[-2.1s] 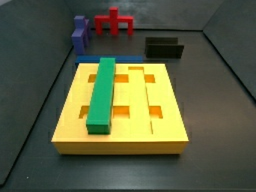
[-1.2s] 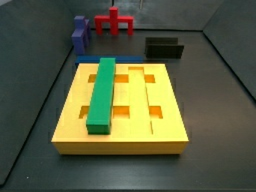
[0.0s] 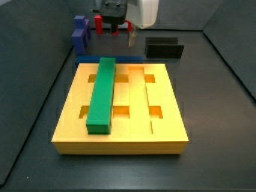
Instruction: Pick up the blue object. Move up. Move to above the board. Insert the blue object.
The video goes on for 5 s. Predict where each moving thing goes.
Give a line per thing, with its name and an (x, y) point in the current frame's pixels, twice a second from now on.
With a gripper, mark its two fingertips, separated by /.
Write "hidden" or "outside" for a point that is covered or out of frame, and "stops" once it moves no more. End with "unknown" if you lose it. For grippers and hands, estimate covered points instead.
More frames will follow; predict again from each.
long blue block: (109, 63) (109, 63) (109, 63) (109, 63) (109, 63) (109, 63) (109, 61) (109, 61) (109, 62) (112, 61) (110, 48)
robot gripper: (114, 33)/(131, 47) (109, 38)/(120, 54) (106, 44)/(111, 61) (106, 48)/(108, 65) (105, 50)/(105, 67) (106, 54)/(106, 68) (106, 59)/(106, 67) (106, 59)/(106, 67) (106, 60)/(106, 68) (108, 59)/(108, 67) (108, 43)/(108, 50)

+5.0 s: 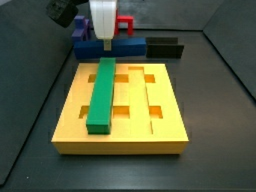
long blue block: (110, 48) (107, 8) hidden hidden hidden hidden hidden hidden (125, 23) (133, 56) (137, 80)
robot gripper: (108, 43)/(108, 50) (105, 3)/(104, 8) outside outside outside outside outside outside outside (119, 46)/(147, 47) (123, 73)/(148, 73)

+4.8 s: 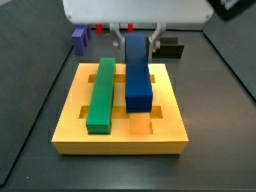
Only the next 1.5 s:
long blue block: (138, 71) (136, 94) (138, 93) (141, 94)
robot gripper: (123, 62)/(150, 63) (124, 88)/(146, 89) (126, 87)/(148, 87) (129, 89)/(151, 89)

